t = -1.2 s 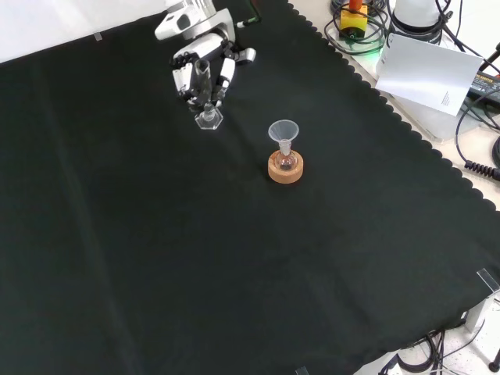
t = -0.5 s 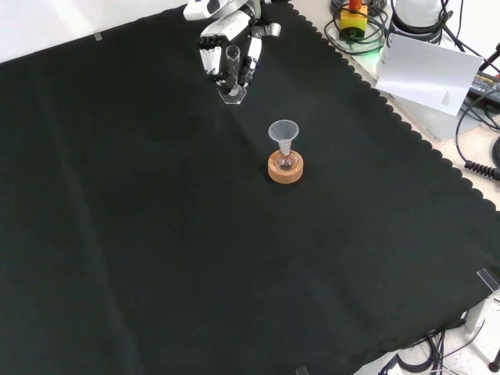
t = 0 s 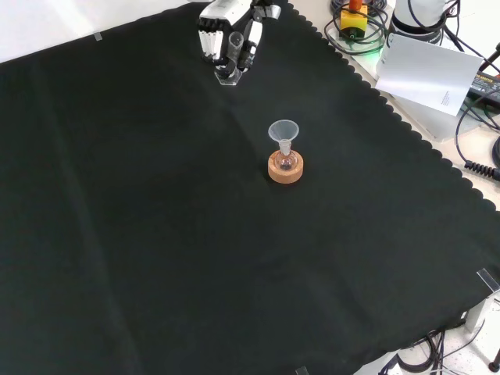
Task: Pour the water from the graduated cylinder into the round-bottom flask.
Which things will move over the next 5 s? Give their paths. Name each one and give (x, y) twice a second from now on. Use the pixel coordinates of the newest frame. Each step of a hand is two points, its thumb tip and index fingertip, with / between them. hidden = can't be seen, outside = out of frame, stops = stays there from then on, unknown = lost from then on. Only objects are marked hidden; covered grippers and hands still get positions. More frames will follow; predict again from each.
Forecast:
clear graduated cylinder: (232, 57) (246, 70) (254, 73) (258, 70) (260, 66) (264, 71) (268, 78) (272, 85) (270, 87) (267, 87) (264, 88)
white five-fingered robot hand: (243, 65)/(224, 65) (257, 76)/(239, 79) (266, 80)/(248, 86) (270, 78)/(252, 85) (275, 75)/(256, 82) (279, 79)/(261, 89) (283, 85)/(265, 97) (287, 91)/(269, 105) (285, 92)/(268, 107) (282, 93)/(264, 107) (280, 93)/(261, 107)

